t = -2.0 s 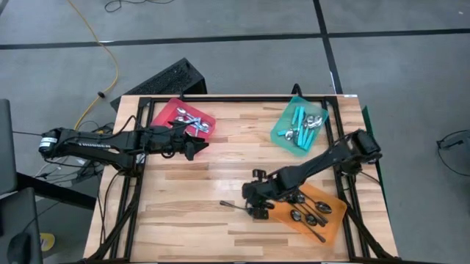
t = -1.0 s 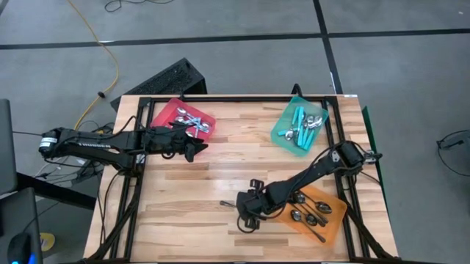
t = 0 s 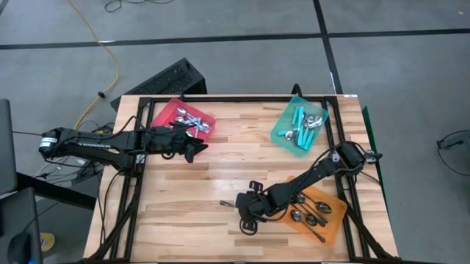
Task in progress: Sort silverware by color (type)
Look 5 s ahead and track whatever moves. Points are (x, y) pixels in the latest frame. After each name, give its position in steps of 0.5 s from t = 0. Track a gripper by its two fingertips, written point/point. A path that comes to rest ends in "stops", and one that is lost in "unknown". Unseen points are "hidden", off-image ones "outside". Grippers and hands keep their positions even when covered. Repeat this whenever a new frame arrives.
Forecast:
black spoon: (241, 208) (241, 208) (243, 208) (245, 208) (245, 202) (244, 184) (260, 178) (281, 175) (302, 173) (315, 204) (314, 213)
robot's left gripper: (204, 141)/(208, 145) (204, 141)/(208, 145) (204, 141)/(208, 145) (204, 141)/(208, 145) (204, 141)/(208, 145) (204, 141)/(208, 145) (203, 139)/(207, 143) (203, 137)/(207, 140) (203, 136)/(207, 139) stops
robot's right gripper: (242, 212)/(243, 203) (242, 212)/(243, 203) (248, 212)/(250, 206) (249, 209)/(250, 208) (248, 204)/(248, 203) (245, 186)/(245, 186) (254, 160)/(254, 159) (282, 154)/(283, 153) (302, 173)/(303, 172) (311, 197)/(311, 196) (311, 216)/(312, 215)

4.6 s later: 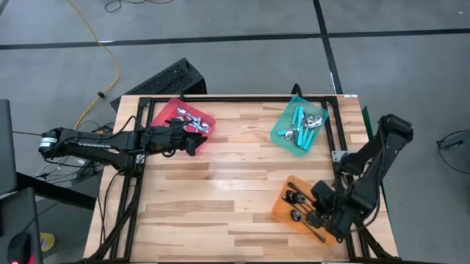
black spoon: (318, 210) (313, 214) (308, 217) (306, 218) stops
robot's left gripper: (202, 134)/(207, 137) (201, 133)/(206, 136) (201, 132)/(206, 135) (201, 131)/(206, 134) (201, 132)/(206, 135) (202, 134)/(207, 137) (203, 134)/(206, 137) (193, 123)/(195, 126) (191, 123)/(192, 125) (179, 118)/(180, 121) (180, 133)/(178, 139)
robot's right gripper: (312, 201)/(312, 201) (311, 216)/(311, 216) (309, 221)/(309, 220) (309, 221)/(310, 220) (309, 223)/(311, 219) (307, 223)/(310, 217) (293, 193)/(295, 189) (300, 160)/(298, 155) (319, 136)/(317, 129) (333, 125)/(331, 119) (321, 132)/(320, 126)

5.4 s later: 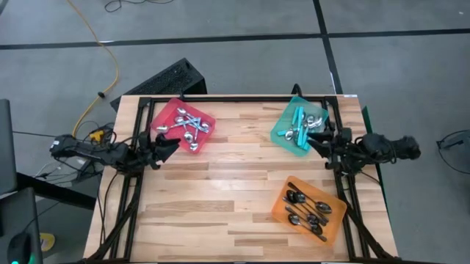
robot's left gripper: (181, 141)/(179, 146) (182, 146)/(182, 152) (182, 149)/(183, 155) (180, 150)/(182, 155) (178, 152)/(180, 158) (178, 152)/(180, 158) (179, 186)/(174, 194) (168, 197)/(160, 205) (171, 189)/(164, 198) stops
robot's right gripper: (307, 140)/(307, 134) (298, 145)/(298, 139) (296, 146)/(296, 140) (294, 146)/(294, 140) stops

